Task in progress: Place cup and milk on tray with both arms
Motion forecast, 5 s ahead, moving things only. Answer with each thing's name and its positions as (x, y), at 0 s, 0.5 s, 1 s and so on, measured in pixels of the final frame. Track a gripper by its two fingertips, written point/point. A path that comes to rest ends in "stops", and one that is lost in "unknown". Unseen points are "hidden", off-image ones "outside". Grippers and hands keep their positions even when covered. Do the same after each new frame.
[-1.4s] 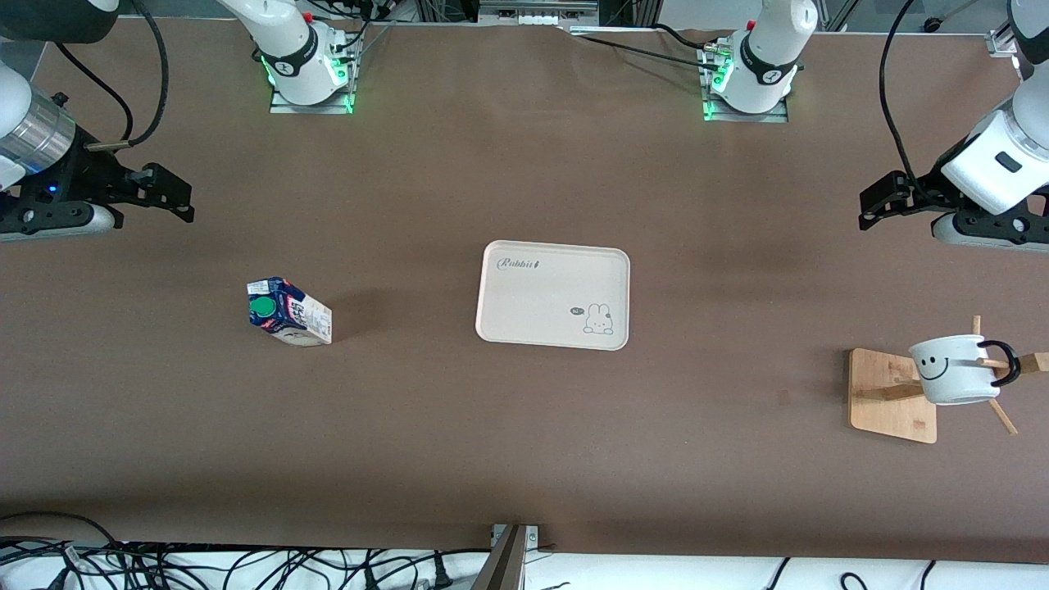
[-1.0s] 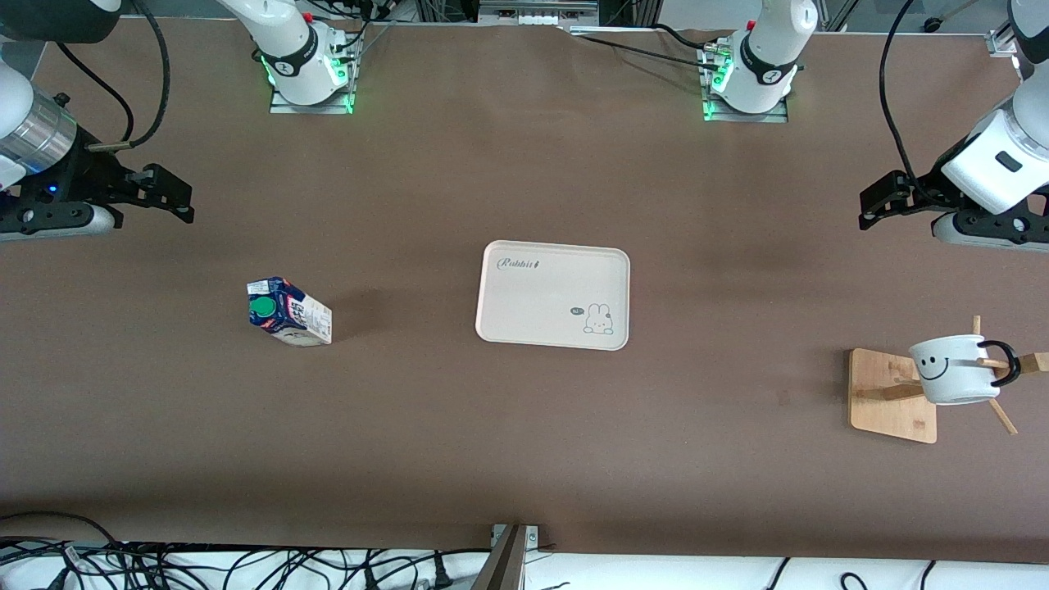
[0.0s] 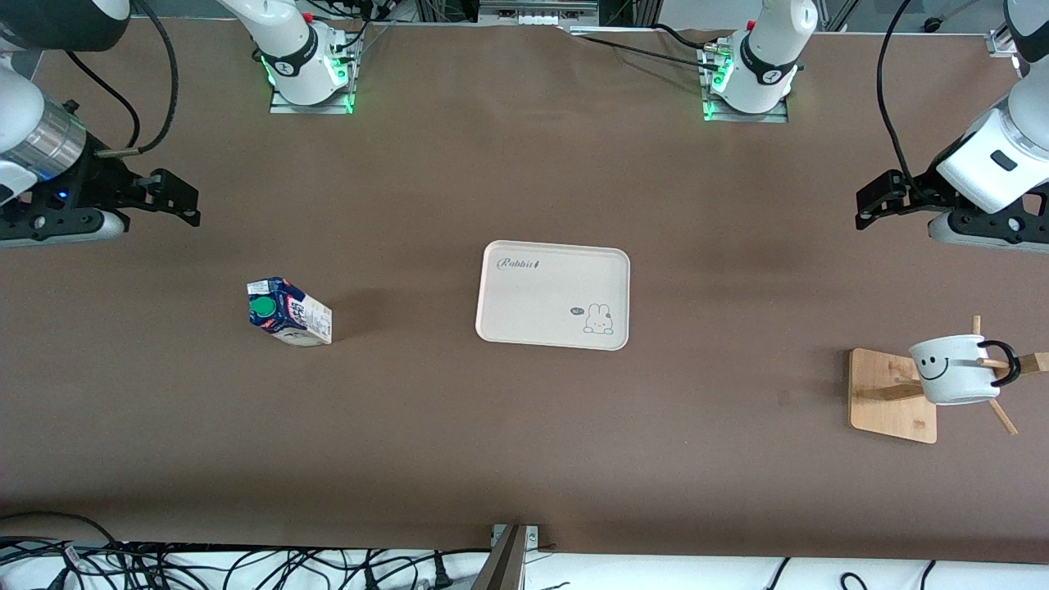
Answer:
blue and white milk carton: (290, 311) (290, 311) (290, 311) (290, 311) (297, 315) (343, 312) (431, 291) (497, 280) (511, 280) stops
robot's left gripper: (860, 224)/(926, 231) (854, 224)/(921, 232) (853, 223)/(919, 231) (853, 222)/(919, 230) (857, 219)/(923, 226) (860, 218)/(926, 225) (860, 218)/(925, 225) (860, 218)/(926, 225) (859, 216)/(925, 224) (855, 218)/(920, 226) (846, 250)/(905, 256)
robot's right gripper: (131, 226)/(196, 221) (192, 268)/(248, 263) (232, 298)/(283, 292) (250, 306)/(296, 301) (265, 305)/(291, 302) (304, 300)/(328, 298) (419, 265)/(443, 265) (482, 266)/(505, 265) (496, 267)/(520, 266) (488, 270)/(537, 273) (415, 257)/(469, 264)

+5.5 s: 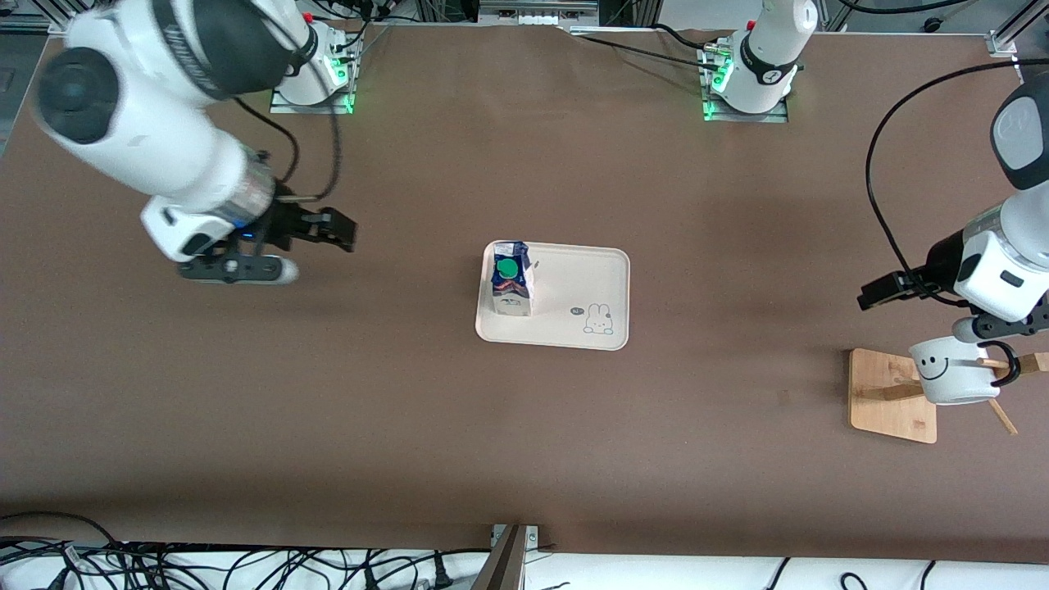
white smiley mug: (959, 369) (959, 369) (959, 369) (959, 369) (960, 370) (957, 369) (916, 348) (875, 327) (833, 305) (785, 275) (753, 262)
robot's left gripper: (863, 303)/(917, 294) (891, 324)/(933, 306) (907, 325)/(937, 303) (937, 362)/(960, 341) (943, 377)/(957, 363) (941, 377)/(943, 375) (929, 379)/(931, 377) (876, 366)/(879, 364) (809, 304)/(813, 302) (744, 262)/(750, 262) (730, 240)/(735, 241)
robot's right gripper: (290, 244)/(348, 245) (175, 206)/(233, 201) (153, 201)/(215, 193) (120, 197)/(187, 191) (126, 204)/(192, 197) stops

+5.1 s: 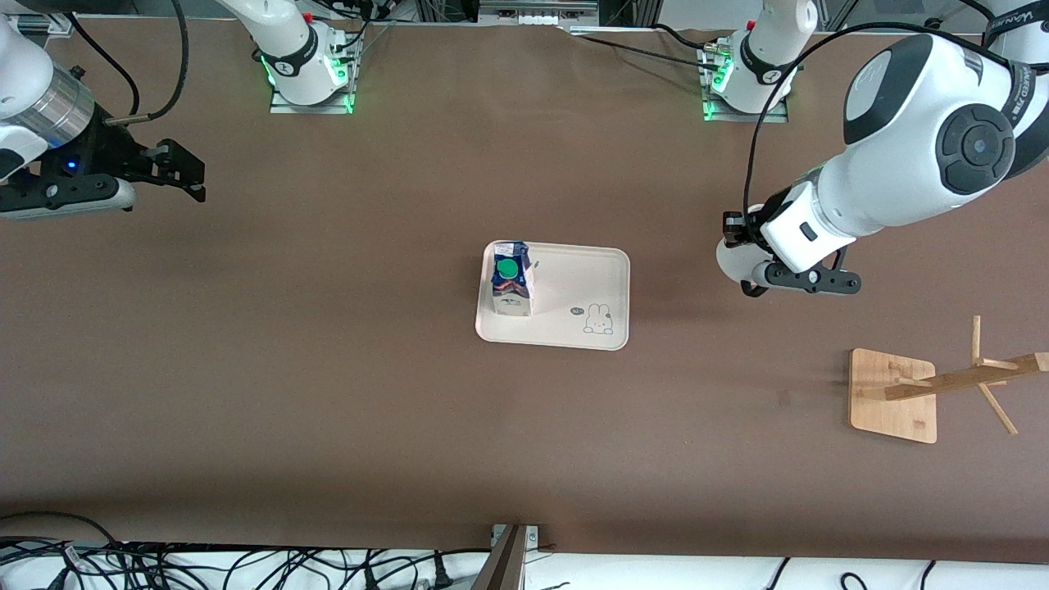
white smiley mug: (746, 261) (746, 259) (724, 253) (701, 246) (678, 246) (632, 266) (607, 286) stops
robot's left gripper: (730, 241)/(735, 242) (730, 239)/(736, 240) (710, 234)/(715, 235) (691, 227)/(695, 228) (665, 219)/(670, 220) (616, 246)/(621, 247) (579, 277)/(584, 277) (580, 284)/(584, 283) (566, 294)/(591, 290) (581, 294)/(627, 290) (669, 293)/(725, 301)

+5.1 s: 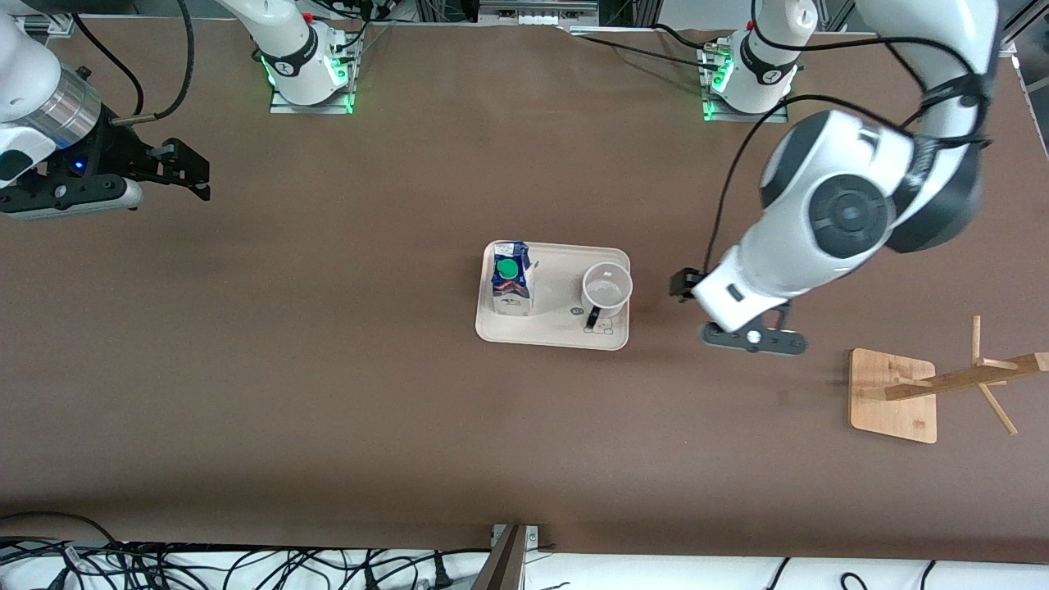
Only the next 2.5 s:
robot's left gripper: (684, 296)/(741, 303) (782, 306)/(843, 307) (828, 275)/(894, 276) (866, 237)/(933, 244) (887, 214)/(955, 217) (880, 212)/(947, 214)

